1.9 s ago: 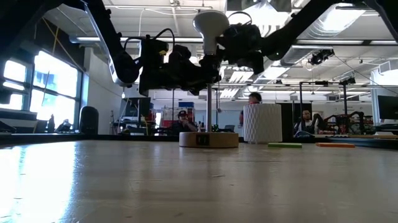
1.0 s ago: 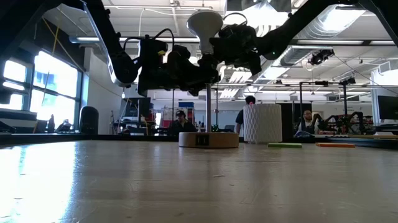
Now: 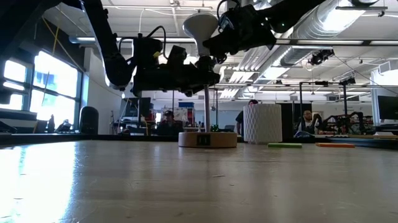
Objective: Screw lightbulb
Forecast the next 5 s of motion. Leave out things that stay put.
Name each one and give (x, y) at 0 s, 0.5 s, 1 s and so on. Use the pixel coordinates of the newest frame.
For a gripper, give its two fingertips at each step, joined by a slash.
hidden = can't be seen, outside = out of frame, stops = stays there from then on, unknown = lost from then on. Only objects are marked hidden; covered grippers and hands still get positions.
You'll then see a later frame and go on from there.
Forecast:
robot's left gripper: (218, 83)/(218, 81) (218, 81)/(218, 79) (218, 81)/(219, 78) (219, 80)/(220, 78) (219, 81)/(220, 79) (218, 91)/(219, 88) (214, 106)/(216, 104) (206, 118)/(208, 117) (209, 85)/(211, 82) (215, 75)/(217, 73) (216, 73)/(217, 71)
robot's right gripper: (202, 56)/(199, 61) (201, 60)/(200, 65) (201, 62)/(201, 66) (201, 61)/(202, 65) (213, 61)/(211, 68) (226, 60)/(225, 67) (216, 59)/(217, 65) (216, 49)/(216, 58) (215, 40)/(210, 51) (207, 40)/(198, 51) (207, 33)/(197, 42)

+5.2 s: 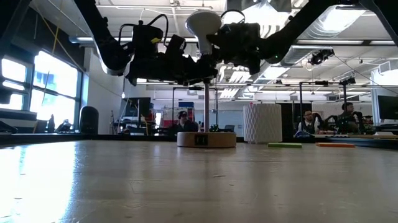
white light bulb: (205, 33) (203, 34) (198, 35) (189, 35) (191, 35) (190, 35) (189, 35) (191, 35) (196, 34) stops
lamp with round wooden base: (206, 108) (204, 108) (198, 108) stops
robot's left gripper: (216, 74)/(217, 72) (214, 79)/(215, 77) (206, 76)/(208, 75) stops
robot's right gripper: (205, 37)/(197, 45) (201, 43)/(195, 50) (192, 47)/(191, 52) (190, 50)/(190, 56) (200, 53)/(197, 61) (212, 44)/(209, 52) outside/(194, 0) (188, 10)/(183, 17) (208, 14)/(203, 23) outside/(236, 2) (243, 22)/(238, 29)

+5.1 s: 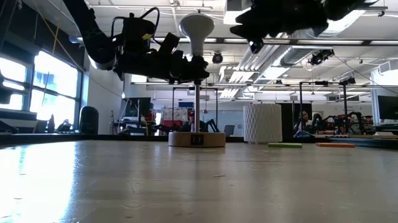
white light bulb: (197, 34) (197, 34) (197, 34) (196, 34) (196, 33) (197, 32) (200, 26) (198, 23) (196, 21) (215, 13) (230, 3)
robot's left gripper: (206, 78)/(209, 76) (206, 78)/(209, 76) (206, 78)/(209, 76) (206, 77)/(209, 76) (207, 77)/(210, 75) (207, 77)/(210, 75) (207, 76)/(210, 75) (207, 77)/(209, 75) (206, 78)/(209, 77) (206, 79)/(209, 78) (195, 93)/(198, 93)
robot's right gripper: (234, 19)/(230, 29) (214, 34)/(212, 42) (209, 41)/(205, 52) (212, 35)/(205, 47) (204, 28)/(194, 41) (201, 26)/(186, 39) (205, 25)/(192, 33) (195, 29)/(186, 35) (194, 20)/(187, 26) (216, 17)/(210, 23) (226, 2)/(221, 9)

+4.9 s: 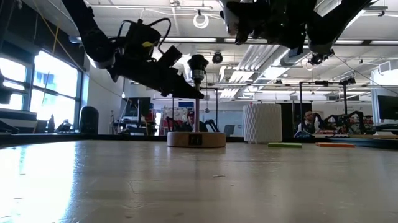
white light bulb: (229, 3) (233, 2) (237, 1) (236, 1) (235, 1) (234, 2) (233, 2) (211, 2) (189, 1) stops
robot's left gripper: (200, 94)/(202, 95) (190, 80)/(187, 73) (221, 32)/(223, 23) (230, 22)/(230, 11) outside outside outside (217, 11)/(214, 5) (194, 4)/outside (189, 5)/outside (191, 10)/(185, 2)
robot's right gripper: (226, 5)/(220, 12) outside outside outside outside outside outside outside outside outside outside

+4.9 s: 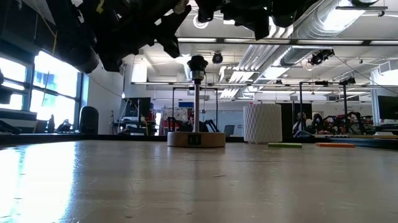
white light bulb: (185, 1) (190, 2) (196, 3) (200, 3) (202, 2) (201, 10) (198, 23) (200, 26) (201, 31) stops
robot's left gripper: (190, 8)/(184, 0) (197, 23)/(192, 15) (202, 27)/(198, 20) (202, 26)/(198, 19) (204, 48)/(198, 35) (189, 92)/(190, 87) (190, 82)/(195, 81) (198, 83)/(201, 81) (200, 76)/(203, 74) (211, 78)/(213, 76) (212, 77)/(214, 76)
robot's right gripper: outside outside outside outside outside (196, 5)/(189, 10) (192, 27)/(188, 32) (195, 30)/(189, 35) (196, 42)/(191, 47) (196, 45)/(191, 51) (197, 54)/(193, 59)

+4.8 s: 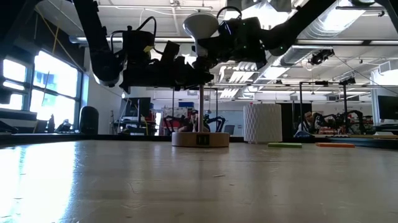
white light bulb: (201, 34) (199, 34) (197, 35) (195, 35) (187, 38) (185, 39) (184, 39) (183, 38) (185, 38) (187, 38) (188, 38)
lamp with round wooden base: (201, 108) (198, 109) (195, 109) (193, 109) stops
robot's left gripper: (211, 78)/(213, 76) (211, 78)/(213, 76) (210, 76)/(213, 76) (202, 77)/(206, 77) (199, 77)/(204, 78) (197, 78)/(202, 79) (183, 82)/(192, 81) (177, 53)/(183, 47) (176, 42)/(183, 36) (165, 20)/(171, 17) (189, 22)/(190, 19)
robot's right gripper: (196, 50)/(192, 55) (197, 57)/(193, 62) (192, 62)/(190, 67) (189, 64)/(187, 68) (180, 68)/(182, 72) (178, 70)/(183, 74) (177, 70)/(181, 73) (177, 68)/(179, 71) (181, 68)/(182, 71) stops

